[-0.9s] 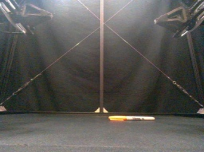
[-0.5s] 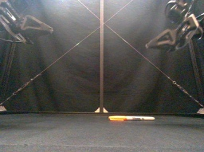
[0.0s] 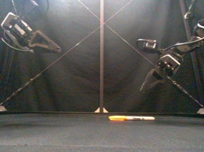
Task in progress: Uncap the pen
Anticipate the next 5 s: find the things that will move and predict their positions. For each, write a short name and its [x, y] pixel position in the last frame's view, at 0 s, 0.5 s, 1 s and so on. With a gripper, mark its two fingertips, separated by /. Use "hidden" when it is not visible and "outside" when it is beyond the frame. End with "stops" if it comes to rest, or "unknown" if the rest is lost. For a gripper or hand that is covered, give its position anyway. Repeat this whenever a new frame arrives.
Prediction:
white marker body with orange tip: [135, 118] [135, 118] [135, 118] [127, 105] [107, 70] [102, 61] [98, 60] [98, 60] [104, 59] [108, 58] [109, 57]
orange pen cap: [117, 118] [117, 118] [117, 118] [109, 104] [91, 66] [86, 56] [81, 55] [81, 56] [74, 53] [67, 50] [63, 48]
robot's left gripper: [54, 48]/[54, 48] [56, 51]/[52, 46] [59, 52]/[53, 45] [62, 51]/[60, 42] [71, 54]/[70, 45] [75, 55]/[75, 47] [79, 57]/[79, 48] [79, 56]/[79, 50] [75, 53]/[75, 49] [64, 50]/[64, 46] [60, 49]/[60, 45]
robot's right gripper: [141, 87]/[140, 87] [140, 102]/[138, 102] [145, 111]/[142, 111] [132, 95]/[131, 95] [116, 66]/[115, 67] [112, 58]/[111, 59] [108, 57]/[107, 58] [108, 57]/[107, 58] [111, 55]/[110, 56] [121, 54]/[119, 56] [121, 53]/[119, 55]

